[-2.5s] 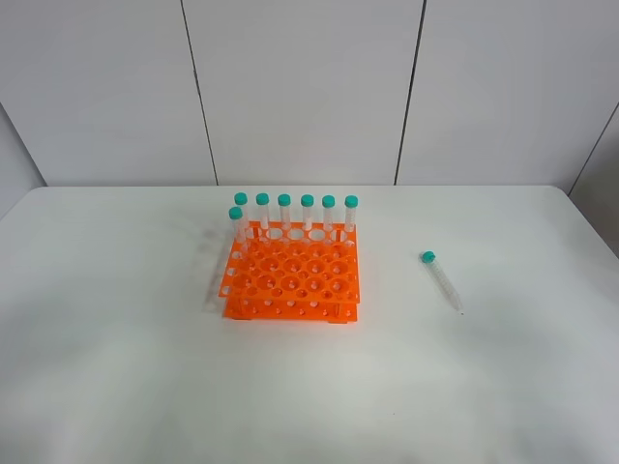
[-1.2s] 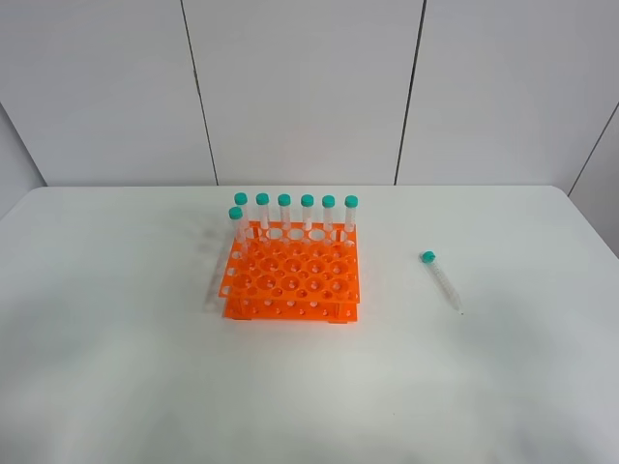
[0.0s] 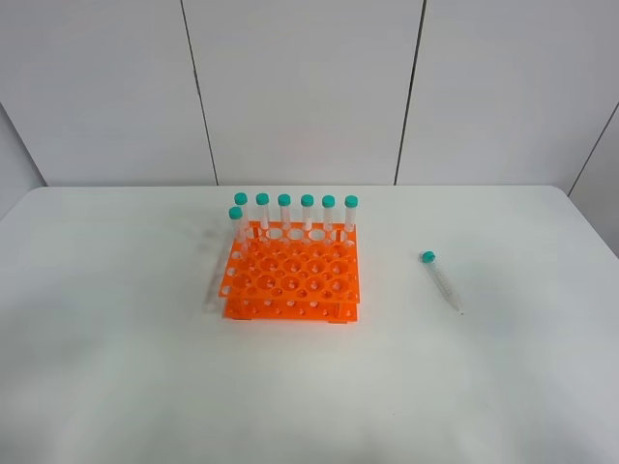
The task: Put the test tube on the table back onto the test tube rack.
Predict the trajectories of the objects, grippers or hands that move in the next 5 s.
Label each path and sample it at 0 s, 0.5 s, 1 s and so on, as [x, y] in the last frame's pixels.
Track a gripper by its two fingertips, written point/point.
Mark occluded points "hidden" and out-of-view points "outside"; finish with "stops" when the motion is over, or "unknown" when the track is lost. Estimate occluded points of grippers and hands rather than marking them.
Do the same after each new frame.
right gripper: outside outside outside [484, 246]/[533, 246] [457, 269]/[504, 265] [448, 286]/[494, 281] [440, 281]/[483, 277] [436, 287]/[478, 284] [434, 293]/[474, 291] [440, 296]/[470, 294] [449, 297]/[463, 296]

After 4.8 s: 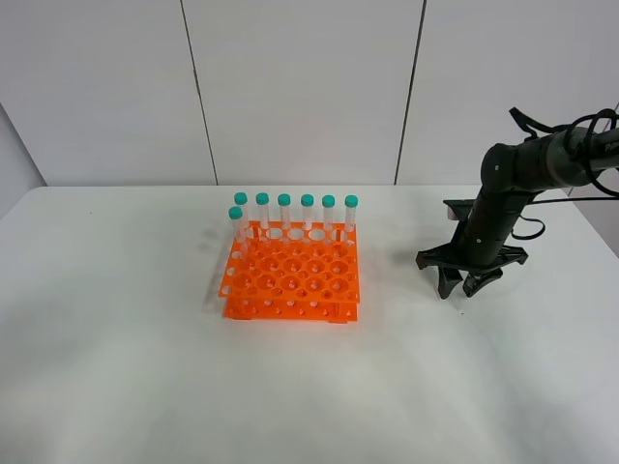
clear test tube with teal cap: [444, 279] [447, 269] [450, 248] [458, 176] [469, 70] [411, 78] [395, 119] [410, 149] [384, 206] [369, 231] [359, 240]
right gripper: [444, 298]/[468, 296] [451, 288]/[464, 286] [454, 270]/[466, 268] [459, 203]/[466, 192] [467, 102]/[464, 77] [410, 120]/[409, 98] [390, 171]/[391, 152] [405, 196]/[407, 181] [381, 247]/[391, 230] [367, 270]/[379, 253] [358, 281]/[371, 262]

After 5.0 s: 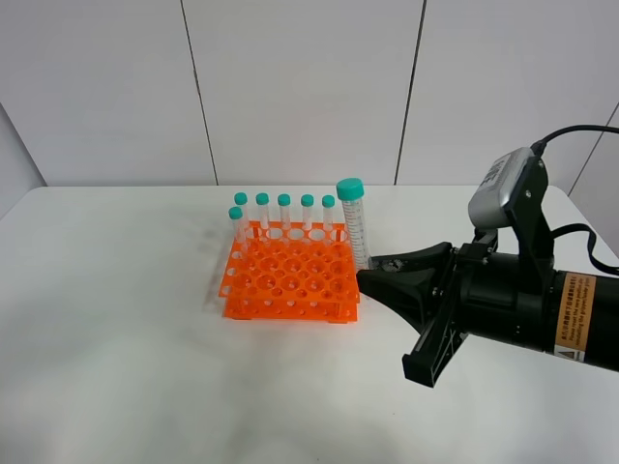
clear test tube with teal cap: [359, 240] [365, 247] [372, 248] [374, 249] [374, 249] [374, 249] [373, 249] [373, 249] [373, 249] [371, 240] [374, 235]
right gripper: [358, 280]/[370, 262] [365, 283]/[378, 265] [373, 284]/[385, 267] [374, 284]/[387, 267] [374, 284]/[387, 267] [374, 284]/[387, 267] [374, 284]/[387, 267] [374, 284]/[387, 267] [374, 284]/[387, 267] [370, 273]/[382, 257] [368, 268]/[380, 252]
left gripper: outside outside outside [35, 337]/[4, 288] [152, 298]/[112, 246] [269, 259]/[219, 204] [386, 220]/[327, 161] [414, 235]/[356, 186] [421, 235]/[366, 191] [415, 226]/[376, 196] [410, 216]/[384, 197]

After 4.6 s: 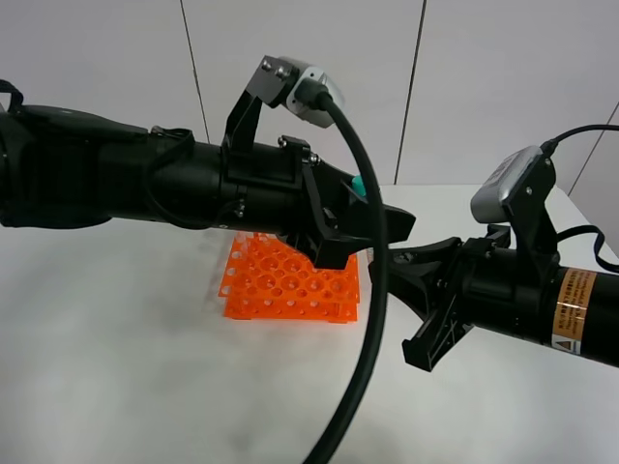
clear test tube with teal cap: [370, 237] [375, 235] [376, 235] [376, 235] [377, 233] [381, 229] [382, 225] [376, 222] [370, 219] [363, 215] [363, 215]
right gripper: [368, 270]/[380, 253] [368, 268]/[380, 251] [368, 268]/[380, 251] [368, 268]/[381, 251] [369, 268]/[383, 252] [371, 269]/[385, 253] [371, 272]/[388, 252] [368, 279]/[396, 249] [364, 287]/[404, 246] [389, 280]/[435, 246] [444, 275]/[474, 265]
left gripper: [413, 224]/[378, 198] [409, 214]/[385, 196] [411, 209]/[388, 192] [414, 211]/[391, 193] [417, 218]/[395, 201] [419, 206]/[400, 189] [418, 197]/[401, 180] [411, 193]/[395, 176] [404, 189]/[389, 173] [396, 185]/[382, 169] [396, 185]/[383, 169]

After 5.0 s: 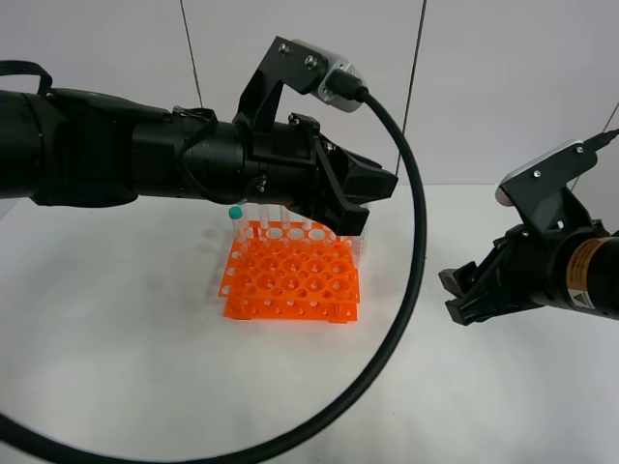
right gripper: [440, 277]/[471, 269] [487, 245]/[507, 224] [530, 242]/[542, 223] [574, 239]/[577, 223] [596, 284]/[592, 254] [609, 329]/[600, 285] outside outside outside outside outside
left gripper: [396, 185]/[382, 169] [402, 188]/[388, 172] [403, 188]/[388, 172] [403, 188]/[389, 172] [403, 188]/[389, 172] [404, 189]/[389, 172] [406, 190]/[391, 173] stops

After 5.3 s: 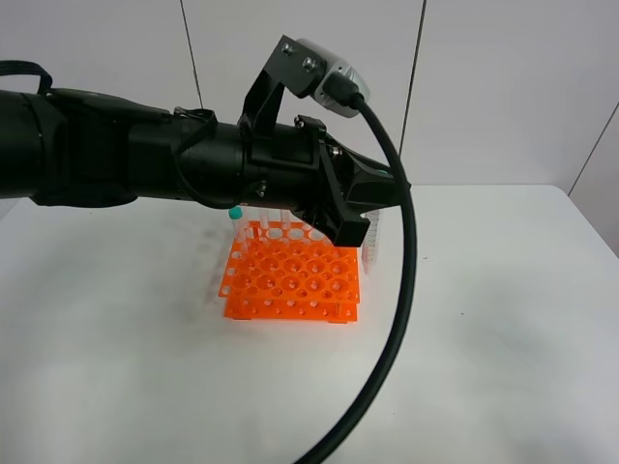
clear test tube with teal cap: [372, 221] [368, 230] [368, 230] [368, 230] [361, 221] [328, 206] [302, 200] [288, 200] [274, 200] [268, 208] [262, 210]
left gripper: [409, 191]/[395, 175] [404, 202]/[390, 185] [404, 202]/[390, 186] [404, 202]/[390, 186] [396, 192]/[382, 177] [362, 179]/[348, 165] [332, 173]/[317, 162] [311, 170]/[296, 161] [291, 167]/[276, 161] [282, 174]/[268, 168] [275, 174]/[261, 168]

